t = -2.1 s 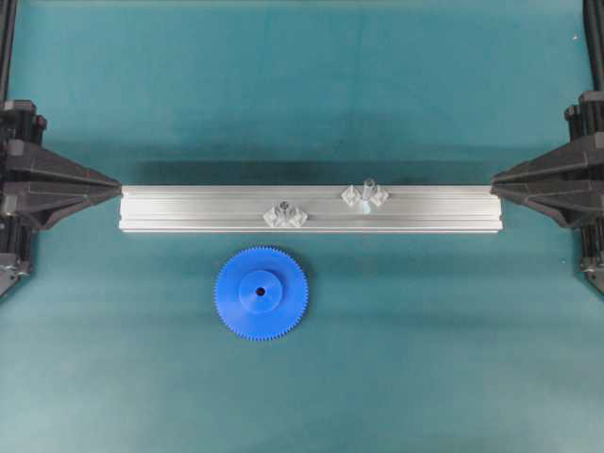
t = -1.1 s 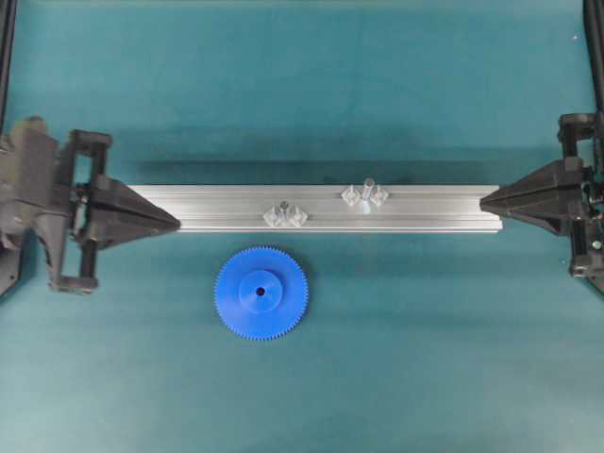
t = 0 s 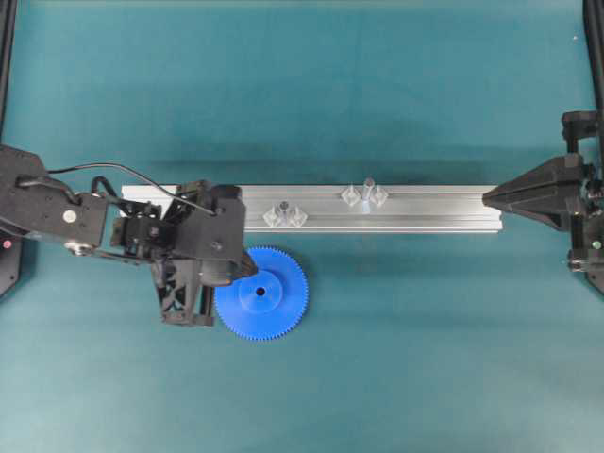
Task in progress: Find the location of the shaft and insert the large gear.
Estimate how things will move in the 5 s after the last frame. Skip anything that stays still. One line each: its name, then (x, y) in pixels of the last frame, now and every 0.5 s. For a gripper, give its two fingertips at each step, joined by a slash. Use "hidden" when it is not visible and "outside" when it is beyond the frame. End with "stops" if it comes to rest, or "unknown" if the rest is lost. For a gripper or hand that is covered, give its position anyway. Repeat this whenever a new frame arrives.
left gripper: (258, 269)/(258, 274) (258, 275)/(258, 280) (262, 279)/(261, 285) (264, 282)/(263, 287) (264, 284)/(263, 289) (264, 283)/(263, 290) (266, 269)/(261, 307) (267, 258)/(259, 321) stops

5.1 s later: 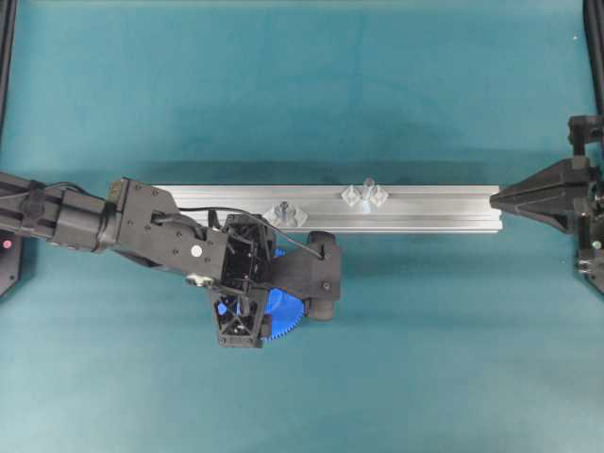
large blue gear: (261, 293) (261, 293) (261, 293) (261, 293) (261, 293) (264, 292) (279, 288) (307, 271) (337, 236) (352, 211) (370, 195)
left gripper: (264, 258)/(258, 326) (264, 257)/(258, 325) (264, 257)/(259, 324) (264, 259)/(259, 321) (263, 270)/(259, 314) (266, 269)/(262, 313) (280, 265)/(276, 309) (309, 247)/(304, 293) (339, 211)/(334, 259) (353, 187)/(350, 234) (370, 170)/(369, 217)

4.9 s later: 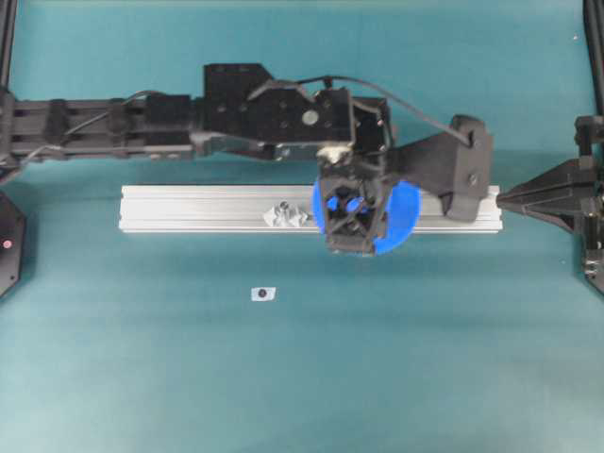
large blue gear: (366, 202) (374, 179) (377, 176) (376, 177) (375, 178) (373, 176) (374, 188) (372, 185) (370, 181) stops
left gripper: (367, 177)/(364, 225) (374, 155)/(374, 202) (377, 151)/(377, 198) (376, 153)/(376, 199) (375, 155)/(375, 200) (373, 153)/(373, 198) (374, 164)/(374, 209) (372, 161)/(372, 206) (370, 158)/(370, 203) stops

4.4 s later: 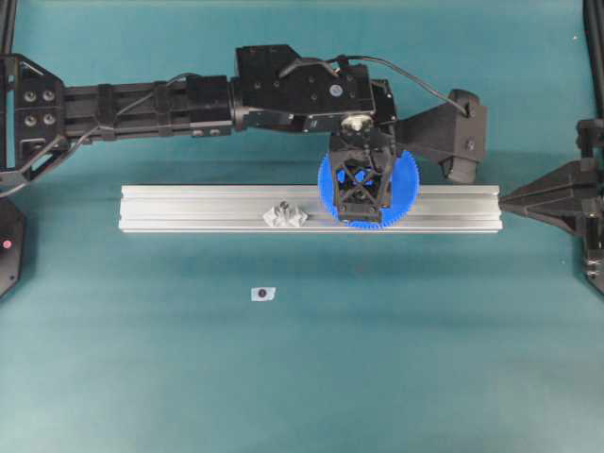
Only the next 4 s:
large blue gear: (368, 178) (369, 178) (370, 178) (370, 178) (369, 181) (366, 190) stops

